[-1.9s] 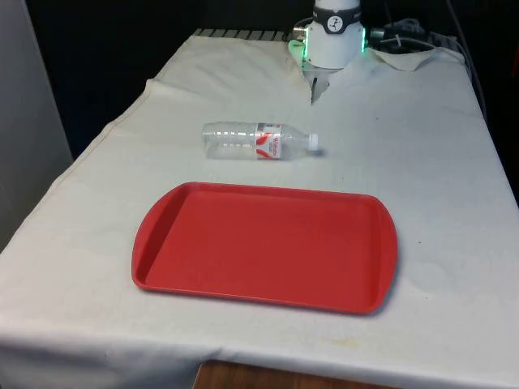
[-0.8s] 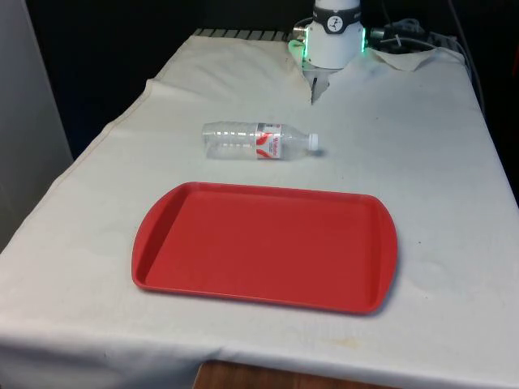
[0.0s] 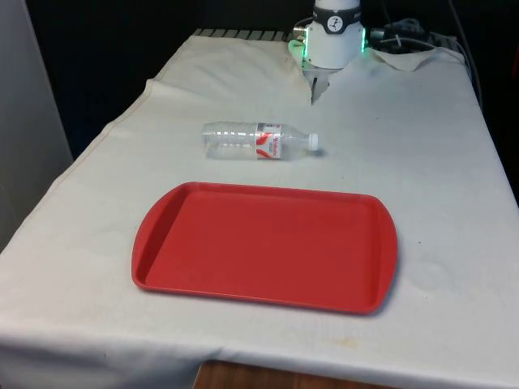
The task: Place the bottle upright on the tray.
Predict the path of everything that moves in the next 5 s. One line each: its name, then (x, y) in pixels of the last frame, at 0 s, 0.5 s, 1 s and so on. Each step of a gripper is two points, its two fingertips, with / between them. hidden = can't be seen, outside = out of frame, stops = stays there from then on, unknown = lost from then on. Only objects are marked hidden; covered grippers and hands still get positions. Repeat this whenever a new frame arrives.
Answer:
black robot gripper: outside (273, 13)/(328, 11) (255, 26)/(310, 24) (242, 39)/(296, 37) (243, 43)/(297, 43) (243, 48)/(298, 48) (234, 64)/(286, 66) (232, 77)/(284, 79) (234, 94)/(284, 97) (234, 107)/(283, 111) (235, 112)/(284, 115)

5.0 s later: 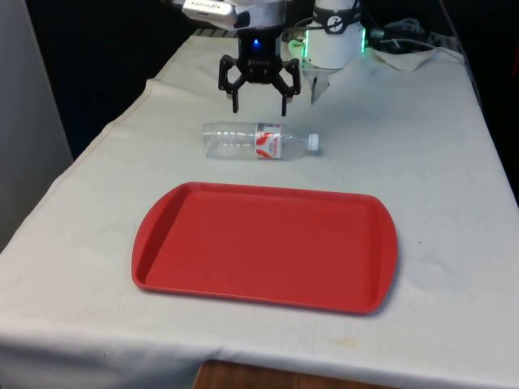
black robot gripper: (235, 112)/(284, 115) (234, 112)/(283, 115) (232, 113)/(282, 114) (229, 113)/(279, 112) (227, 113)/(277, 111) (228, 113)/(277, 110) (229, 114)/(277, 109) (231, 115)/(277, 108) (234, 116)/(278, 106) stops

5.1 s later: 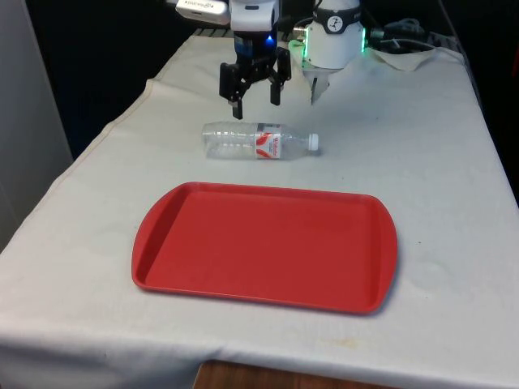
black robot gripper: (238, 118)/(275, 104) (241, 118)/(273, 103) (243, 119)/(272, 102) (245, 119)/(270, 102) (248, 120)/(268, 101) (250, 121)/(266, 101) (253, 121)/(263, 101) (256, 122)/(261, 101) stops

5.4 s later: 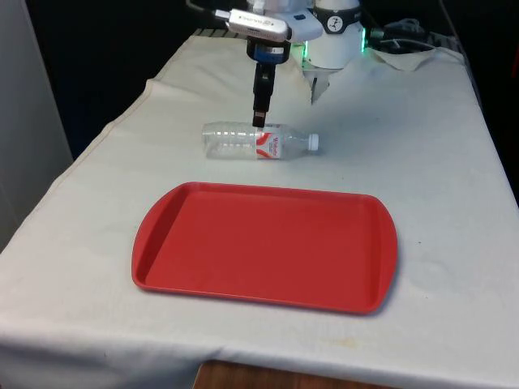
black robot gripper: (258, 126)/(260, 105) (254, 127)/(256, 106) (251, 128)/(254, 106) (250, 129)/(253, 107) (249, 130)/(252, 108) (246, 127)/(251, 104) (247, 128)/(252, 105) (251, 134)/(256, 111) (251, 139)/(257, 115) (252, 140)/(258, 118) (254, 143)/(259, 120)

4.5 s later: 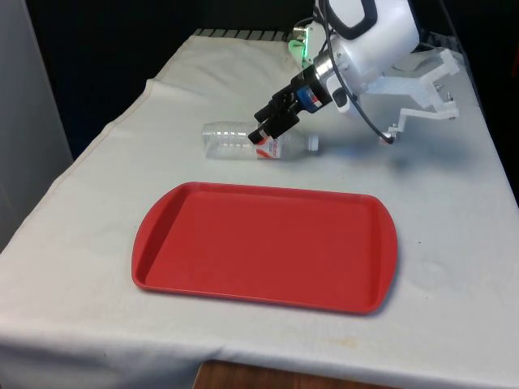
clear plastic bottle: (256, 141) (256, 141) (256, 141) (256, 141) (256, 141) (255, 135) (253, 128) (252, 121) (251, 115) (250, 109) (249, 100)
black robot gripper: (252, 140)/(258, 118) (254, 143)/(259, 120) (255, 145)/(260, 122) (258, 150)/(264, 126) (257, 147)/(262, 130) (256, 140)/(261, 127) (255, 132)/(260, 121) (255, 125)/(259, 116) (254, 119)/(258, 110) (253, 113)/(257, 104) (251, 105)/(255, 96)

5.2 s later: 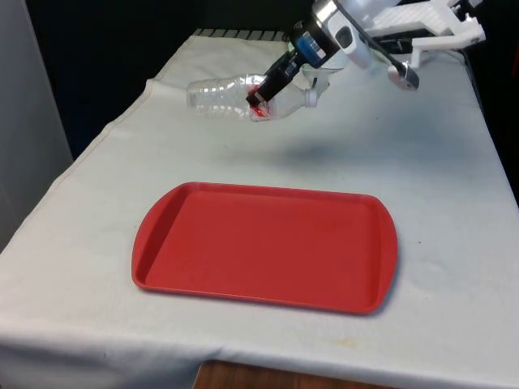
clear plastic bottle: (249, 97) (250, 85) (253, 75) (259, 71) (265, 75) (272, 79) (274, 84) (274, 88) (273, 92) stops
black robot gripper: (251, 101)/(255, 92) (252, 89)/(256, 81) (255, 79)/(258, 71) (259, 75)/(262, 67) (265, 79)/(267, 71) (271, 82)/(273, 74) (272, 86)/(276, 78) (271, 90)/(277, 82) (270, 95)/(278, 87) stops

